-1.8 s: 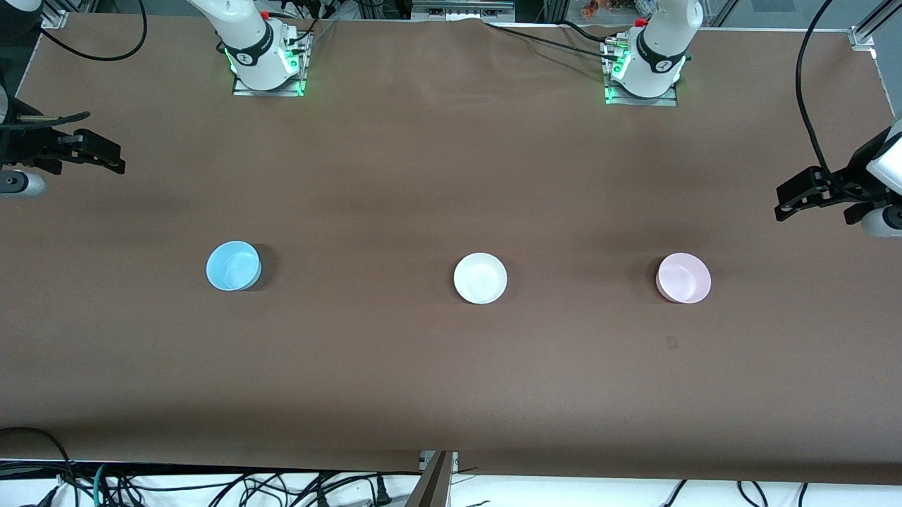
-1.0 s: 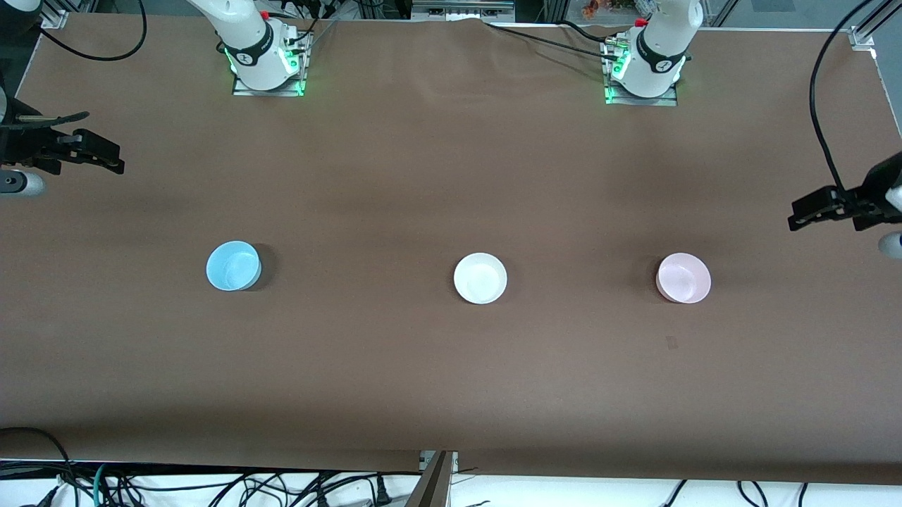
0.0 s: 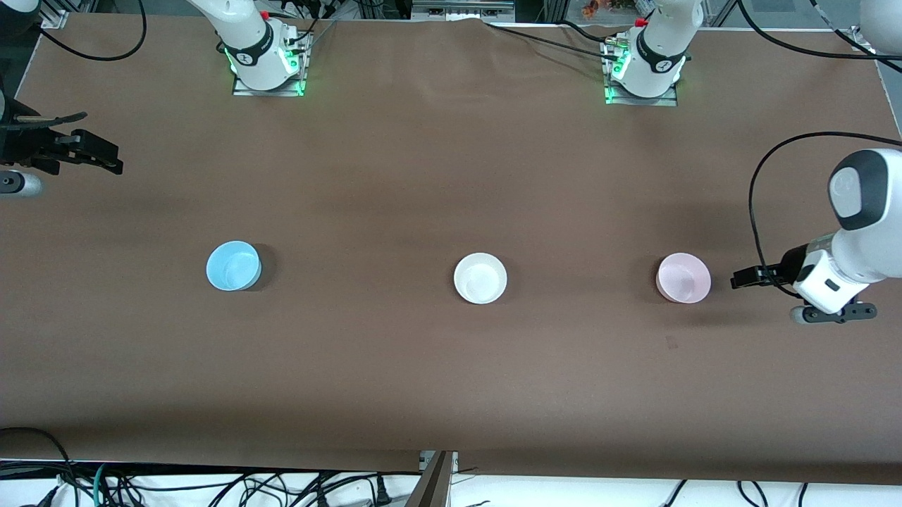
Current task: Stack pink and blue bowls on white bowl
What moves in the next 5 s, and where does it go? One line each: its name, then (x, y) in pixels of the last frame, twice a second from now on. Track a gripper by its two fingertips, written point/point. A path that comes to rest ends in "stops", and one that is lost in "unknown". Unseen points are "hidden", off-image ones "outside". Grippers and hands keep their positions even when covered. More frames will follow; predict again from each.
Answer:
pink bowl: (684, 279) (684, 279) (684, 279) (684, 279) (684, 279) (684, 279) (684, 279) (684, 279) (671, 282) (657, 286) (639, 288)
robot's left gripper: (734, 284)/(772, 281) (708, 283)/(741, 281) (703, 280)/(731, 279) (696, 276)/(720, 274) (694, 270)/(716, 270) (697, 271)/(718, 270) (698, 270)/(716, 270) (699, 270)/(713, 269) (705, 271)/(706, 271) (704, 275)/(705, 275) (664, 284)/(665, 284)
robot's right gripper: (60, 169)/(118, 169) (63, 176)/(119, 177) (104, 220)/(153, 220) (148, 261)/(190, 261) (171, 269)/(209, 269) (186, 269)/(220, 270) (192, 269)/(224, 269) (202, 269)/(219, 270) (211, 269)/(213, 269) stops

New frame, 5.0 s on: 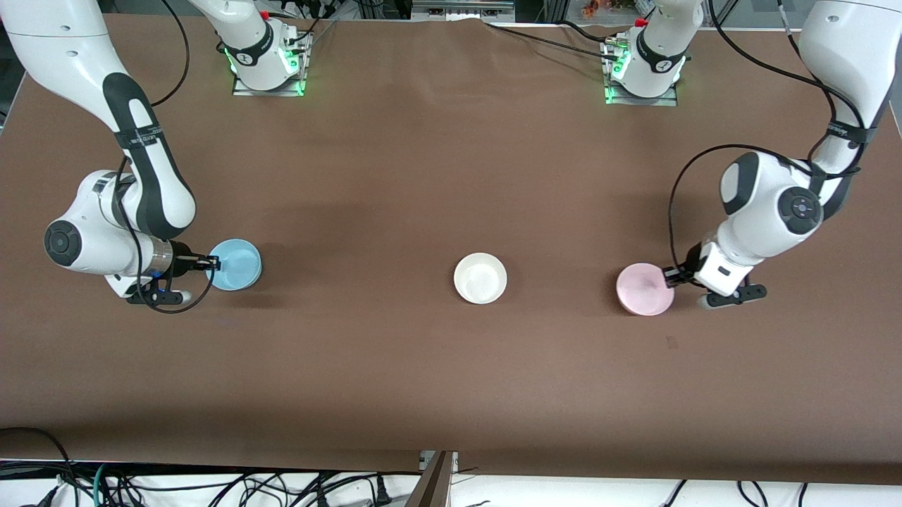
pink bowl: (645, 289) (584, 284) (534, 275) (500, 265) (488, 267) (483, 273) (484, 280) stops
blue bowl: (234, 265) (233, 266) (241, 265) (263, 264) (279, 262) (290, 261) (291, 261) (297, 261) (320, 264) (366, 269) (423, 275)
robot's left gripper: (670, 284)/(670, 284) (608, 276)/(608, 276) (556, 264)/(557, 264) (518, 252)/(518, 252) (501, 248)/(502, 248) (501, 261)/(501, 260) (504, 268)/(504, 268) (497, 265)/(498, 264) (499, 266)/(500, 265) (493, 277)/(506, 268) (515, 299)/(529, 287)
robot's right gripper: (215, 266)/(216, 266) (211, 268)/(213, 268) (221, 269)/(222, 269) (244, 267)/(245, 267) (259, 265)/(260, 265) (272, 263)/(273, 263) (271, 264)/(273, 264) (275, 264)/(276, 264) (294, 264)/(296, 265) (345, 269)/(346, 270) (404, 272)/(405, 272)

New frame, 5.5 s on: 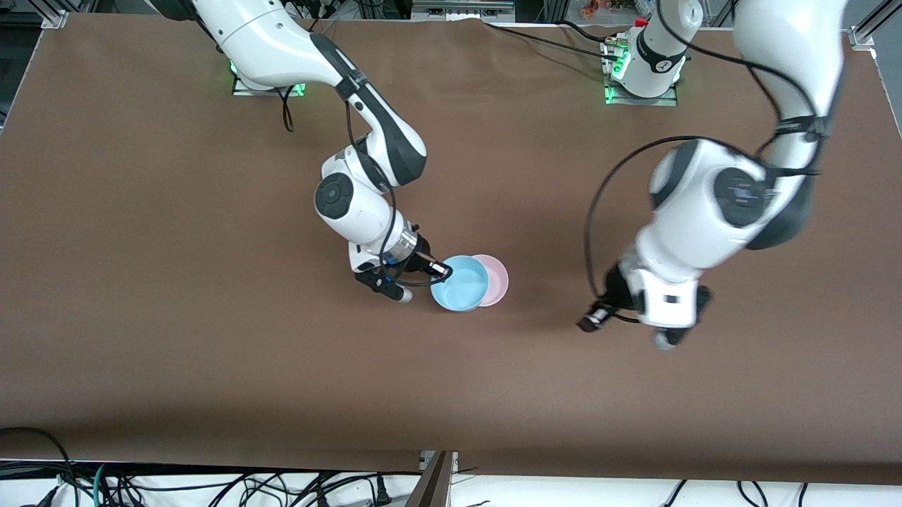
blue bowl: (459, 283) (482, 283) stops
robot's left gripper: (579, 326)/(592, 312) (680, 319)/(698, 307) (687, 306)/(709, 297) (684, 304)/(707, 295) (683, 304)/(706, 295) (683, 303)/(706, 294) (683, 303)/(705, 294) (682, 302)/(704, 294) (682, 302)/(705, 294) (682, 302)/(705, 294) (687, 299)/(712, 291)
robot's right gripper: (441, 278)/(442, 279) (468, 279)/(469, 280) (464, 279)/(472, 283) (451, 273)/(481, 285) (419, 277)/(453, 290) (430, 277)/(464, 288) (431, 289)/(466, 297) (435, 293)/(470, 298) (411, 282)/(449, 291) (274, 284)/(322, 282) (154, 222)/(211, 217)

